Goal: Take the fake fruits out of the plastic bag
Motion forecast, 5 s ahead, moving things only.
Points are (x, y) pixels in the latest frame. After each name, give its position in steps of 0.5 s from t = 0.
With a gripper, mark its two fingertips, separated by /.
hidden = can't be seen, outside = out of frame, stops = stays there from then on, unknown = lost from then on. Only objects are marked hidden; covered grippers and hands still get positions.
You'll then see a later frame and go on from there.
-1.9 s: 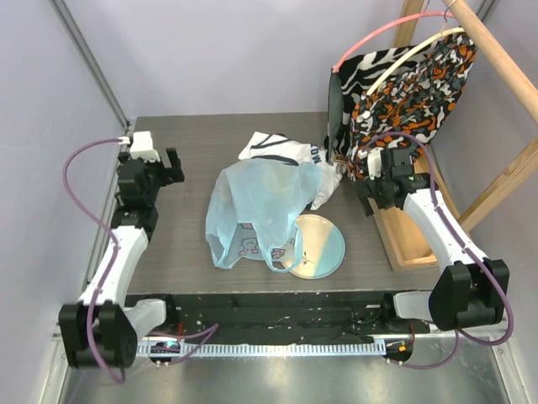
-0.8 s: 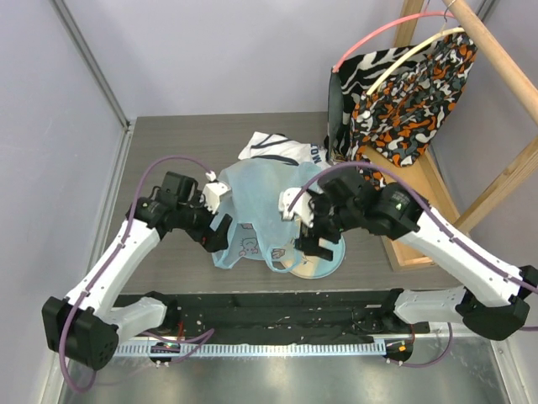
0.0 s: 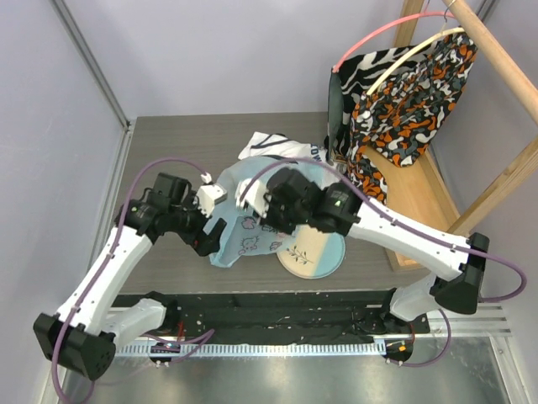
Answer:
light blue plastic bag: (262, 204) (246, 185) (230, 167) (212, 163) (213, 185) (208, 187) (211, 190) (210, 205) (211, 214) stops
round yellow fruit: hidden hidden hidden hidden hidden hidden (214, 195) (209, 201) hidden (212, 212) hidden
green fruit: hidden hidden hidden hidden hidden hidden (188, 206) (187, 210) (182, 215) stops
bunch of small brown longans: hidden hidden hidden (192, 162) (203, 180) (199, 181) (198, 182) (199, 201) hidden hidden hidden
robot's left gripper: (201, 228)/(219, 248) (224, 237)/(234, 248) (191, 168)/(192, 168) (164, 116)/(164, 116) (159, 201)/(159, 201) (166, 197)/(166, 197) (168, 194)/(168, 194) (168, 196)/(169, 196) (163, 204)/(163, 204) (164, 214)/(164, 214) (164, 213)/(165, 213)
robot's right gripper: (269, 223)/(269, 223) (272, 204)/(272, 204) (239, 132)/(239, 132) (236, 107)/(236, 107) (278, 185)/(291, 162) (223, 167)/(224, 163) (220, 196)/(221, 195) (227, 249)/(228, 247) (199, 216)/(215, 196) (198, 213)/(219, 195) (206, 215)/(219, 204)

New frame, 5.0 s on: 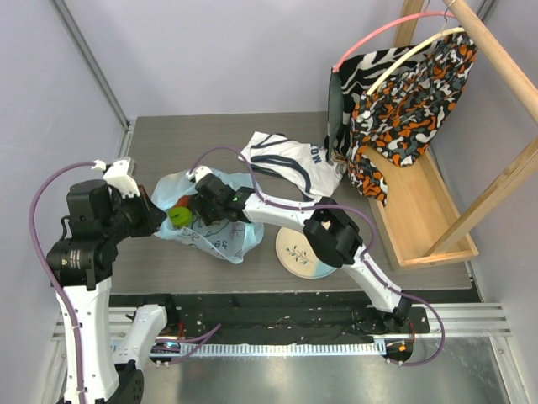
light blue plastic bag: (212, 214) (208, 207) (207, 204) (210, 209) (209, 213) (213, 206) (217, 207) (217, 206) (222, 210) (227, 212) (227, 211)
round yellow fruit: hidden hidden (205, 200) (208, 214) (211, 218) (220, 205) (229, 205) (232, 193) (246, 206) (253, 213) (250, 213)
green fruit: (180, 216) (183, 216) (188, 222) (193, 236) (195, 240) (202, 232) (208, 227) hidden hidden hidden hidden
red watermelon slice: (184, 203) hidden hidden (185, 223) (189, 229) hidden hidden hidden hidden hidden hidden
bunch of small brown longans: hidden hidden hidden hidden hidden (245, 222) (244, 228) (231, 217) (225, 220) (230, 223) (235, 223)
robot's left gripper: (165, 213)/(165, 213) (169, 218)/(169, 217) (174, 225)/(174, 225) (177, 237)/(177, 237) (178, 238)/(178, 238) (183, 230)/(183, 230) (185, 210)/(185, 210) (185, 210)/(185, 210) (184, 216)/(185, 216) (188, 219)/(189, 219) (191, 219)/(191, 219)
robot's right gripper: (206, 215)/(220, 204) (214, 202)/(214, 202) (210, 215)/(223, 203) (191, 213)/(211, 196) (201, 220)/(216, 207) (212, 190)/(225, 171) (234, 227)/(243, 207) (228, 192)/(242, 172) (244, 217)/(260, 204) (240, 219)/(260, 207) (242, 216)/(260, 207)

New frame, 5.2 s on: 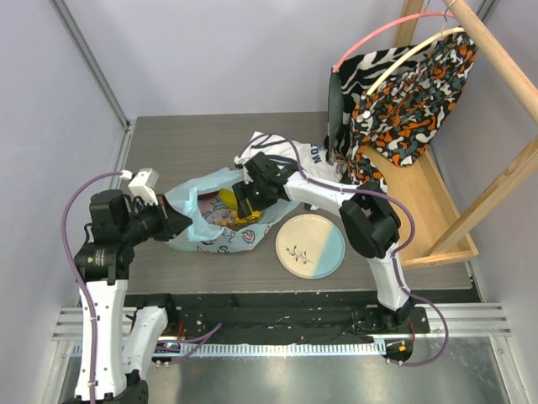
light blue plastic bag: (227, 210) (226, 210) (227, 210) (228, 207) (230, 207) (232, 214) (231, 217) (221, 212) (231, 222) (244, 230) (243, 225)
round yellow fruit: (249, 214) (251, 205) (255, 209) (254, 207) (253, 209) (254, 218) (251, 221) (241, 211) (272, 234) (309, 258) (315, 248)
dark red apple: (208, 193) (208, 191) (209, 192) (211, 190) (212, 191) (216, 195) (215, 199) (208, 202) (220, 210) hidden (234, 217)
oblong yellow-green mango: (230, 199) (231, 197) (233, 197) (234, 195) (235, 195) (236, 201) (234, 207) (220, 213) (228, 219) (242, 229) (245, 226)
bunch of small brown longans: (236, 223) (240, 220) (240, 221) (240, 220) (242, 221) (244, 231) (242, 236) (228, 225) (240, 232) hidden hidden
robot's left gripper: (191, 219)/(191, 219) (191, 219)/(191, 219) (191, 219)/(191, 219) (192, 219)/(192, 219) (192, 219)/(193, 219) (192, 218)/(193, 218) (192, 216)/(192, 216) (190, 201)/(191, 201) (189, 198)/(189, 198) stops
robot's right gripper: (242, 216)/(257, 209) (252, 202)/(268, 191) (248, 211)/(271, 200) (252, 198)/(274, 192) (246, 199)/(267, 193) (240, 223)/(262, 214) (235, 212)/(251, 203) (227, 217)/(236, 204) (262, 239)/(260, 219) (317, 278)/(303, 261) (315, 256)/(301, 231)

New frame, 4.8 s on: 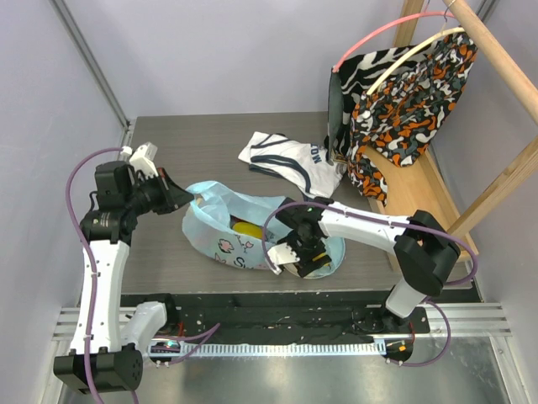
light blue plastic bag: (247, 229) (236, 218) (249, 220) (241, 216) (244, 224) (227, 224) (223, 221) (223, 218) (225, 220) (233, 217) (239, 215)
round yellow fruit: (317, 258) (313, 232) (316, 223) (323, 220) (323, 220) (323, 220) (323, 220) (323, 220) hidden (323, 220) (323, 220)
dark red apple: (236, 221) (230, 212) (231, 208) (228, 207) hidden hidden hidden hidden hidden (231, 225) hidden
oblong yellow-green mango: (248, 230) (241, 220) (242, 222) (240, 221) hidden (239, 224) (238, 223) (238, 224) (240, 222) hidden (240, 221)
red watermelon slice: hidden hidden hidden (208, 212) (206, 211) (204, 222) (204, 224) (202, 225) (199, 223) (203, 216) (206, 214)
small orange-yellow fruit: hidden hidden hidden (199, 206) (198, 210) (192, 209) (191, 208) (187, 210) (187, 208) hidden hidden
bunch of small brown longans: hidden hidden (252, 231) hidden hidden (237, 242) stops
robot's left gripper: (192, 195)/(192, 195) (186, 189)/(186, 189) (191, 207)/(191, 207) (171, 191)/(171, 191) (176, 222)/(176, 222) (163, 233)/(163, 233) (163, 235)/(163, 235) (166, 235)/(166, 235) (169, 236)/(169, 236) (175, 219)/(175, 219) (177, 212)/(177, 212)
robot's right gripper: (318, 266)/(303, 247) (306, 241)/(297, 213) (296, 237)/(302, 211) (269, 222)/(279, 199) (241, 261)/(244, 243) (227, 214)/(235, 197) (224, 219)/(233, 197) (219, 219)/(228, 194) (217, 219)/(223, 199) (222, 226)/(223, 200) (326, 269)/(317, 243)

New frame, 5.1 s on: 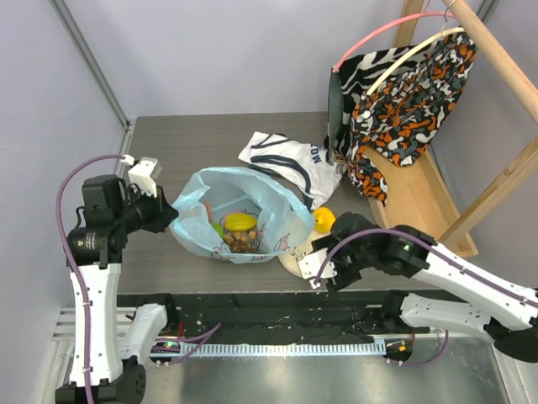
light blue plastic bag: (240, 215) (240, 216) (240, 217) (240, 217) (238, 218) (235, 219) (235, 222) (235, 225) (234, 225) (227, 221) (230, 222)
oblong yellow-green mango: (240, 221) (240, 221) (240, 221) (240, 221) (241, 222) (241, 224) (236, 225) (234, 221) (233, 219) (231, 218) (223, 219)
robot's left gripper: (177, 212)/(177, 212) (177, 212)/(177, 212) (180, 218)/(180, 218) (182, 231)/(182, 231) (184, 232)/(184, 232) (174, 229)/(174, 229) (175, 233)/(175, 233) (179, 236)/(179, 236) (179, 235)/(179, 235) (179, 238)/(179, 238) (180, 232)/(180, 232)
robot's right gripper: (333, 272)/(324, 247) (335, 260)/(329, 238) (327, 253)/(319, 221) (248, 213)/(247, 197) (230, 230)/(231, 204) (236, 231)/(242, 204) (235, 229)/(237, 218) (230, 212)/(230, 210) (230, 222)/(236, 200) (228, 228)/(232, 204) (229, 225)/(229, 214)

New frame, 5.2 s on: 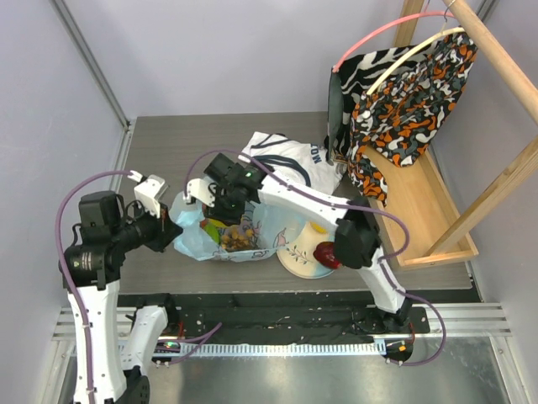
light blue plastic bag: (231, 222) (234, 216) (230, 211) (230, 205) (224, 211) (213, 218) (222, 226) (222, 243) (225, 245) (223, 249) (221, 251)
oblong yellow-green mango: (221, 220) (224, 220) (286, 270) hidden hidden (294, 240) (294, 240) (294, 240) hidden hidden hidden
red watermelon slice: (204, 224) hidden (203, 209) (200, 213) (199, 217) (197, 221) (196, 224) (193, 227) hidden (198, 222) hidden
bunch of small brown longans: (238, 238) (238, 234) (238, 226) hidden (235, 224) (233, 224) hidden hidden (225, 266) (218, 269) (216, 268)
robot's left gripper: (182, 228)/(182, 228) (174, 202)/(174, 202) (170, 188)/(170, 188) (162, 194)/(162, 195) (164, 237)/(165, 237) (151, 246)/(151, 246) (147, 243)/(147, 243) (145, 247)/(145, 247) (141, 251)/(141, 252) (142, 251)/(142, 251) (148, 248)/(148, 248)
robot's right gripper: (227, 223)/(228, 211) (236, 225)/(234, 211) (297, 268)/(289, 254) (302, 253)/(295, 241) (304, 251)/(290, 226) (249, 216)/(246, 183) (226, 276)/(223, 262) (214, 272)/(213, 250) (194, 258)/(187, 233) (195, 252)/(187, 238) (190, 249)/(186, 232)

